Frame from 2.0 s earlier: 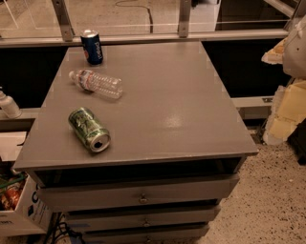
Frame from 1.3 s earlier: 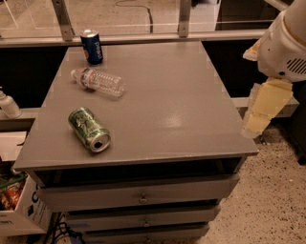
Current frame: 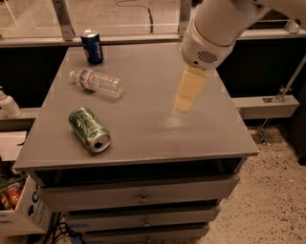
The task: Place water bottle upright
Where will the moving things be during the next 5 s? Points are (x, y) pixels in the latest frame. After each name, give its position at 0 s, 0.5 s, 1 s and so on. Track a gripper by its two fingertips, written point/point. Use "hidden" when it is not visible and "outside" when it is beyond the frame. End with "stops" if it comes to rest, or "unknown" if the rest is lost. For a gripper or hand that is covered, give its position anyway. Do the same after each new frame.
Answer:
robot gripper with yellow fingers: (179, 113)/(182, 48) (164, 111)/(169, 49) (150, 108)/(157, 50) (137, 103)/(145, 49) (125, 97)/(133, 47) (112, 95)/(120, 47) (98, 95)/(107, 48) (86, 93)/(96, 49) (78, 93)/(90, 51) (76, 94)/(89, 52) (75, 94)/(89, 54)

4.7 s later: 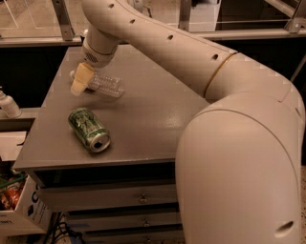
clear plastic water bottle: (99, 82) (99, 82) (99, 82) (99, 82) (99, 82) (102, 77) (103, 72) (102, 66) (113, 56) stops
robot gripper with yellow fingers: (75, 93)/(89, 53) (75, 94)/(89, 54) (74, 95)/(88, 56) (76, 95)/(89, 60) (84, 91)/(90, 71) (87, 84)/(93, 69) (87, 78)/(94, 62) (86, 68)/(95, 54) (96, 55)/(106, 41) stops

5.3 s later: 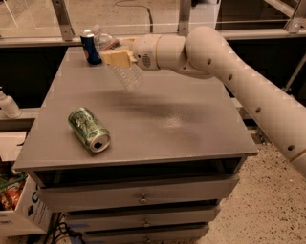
clear plastic water bottle: (118, 60) (123, 61) (127, 60) (130, 60) (130, 63) (131, 65) (133, 67) (133, 67) (133, 66) (130, 65) (118, 61)
robot gripper with yellow fingers: (101, 58)/(112, 44) (108, 58)/(120, 46) (113, 55)/(126, 44) (118, 54)/(131, 44) (118, 57)/(131, 47) (118, 60)/(132, 49) (120, 63)/(133, 51) (120, 63)/(134, 51) (120, 63)/(134, 51) (122, 71)/(143, 51) (128, 85)/(162, 51)

